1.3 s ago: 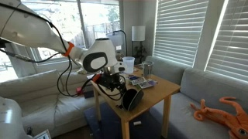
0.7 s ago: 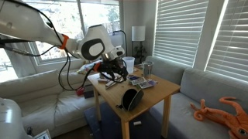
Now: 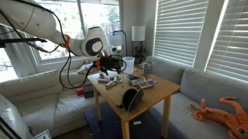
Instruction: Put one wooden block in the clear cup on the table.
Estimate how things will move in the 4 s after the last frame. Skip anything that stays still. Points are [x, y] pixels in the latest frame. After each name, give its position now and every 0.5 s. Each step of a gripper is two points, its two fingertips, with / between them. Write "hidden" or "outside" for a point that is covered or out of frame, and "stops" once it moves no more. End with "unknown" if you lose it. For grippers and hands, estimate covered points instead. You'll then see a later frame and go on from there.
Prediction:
small wooden block: hidden hidden [116, 71] [116, 68] [116, 66] [117, 63] [123, 55] [129, 50] [127, 69]
gripper: [119, 73]/[108, 75] [119, 72]/[109, 73] [119, 72]/[109, 72] [119, 77]/[113, 76] [117, 74]/[115, 74] [117, 63]/[114, 63] [125, 52]/[122, 52] [131, 46]/[129, 47] [131, 48]/[124, 48]

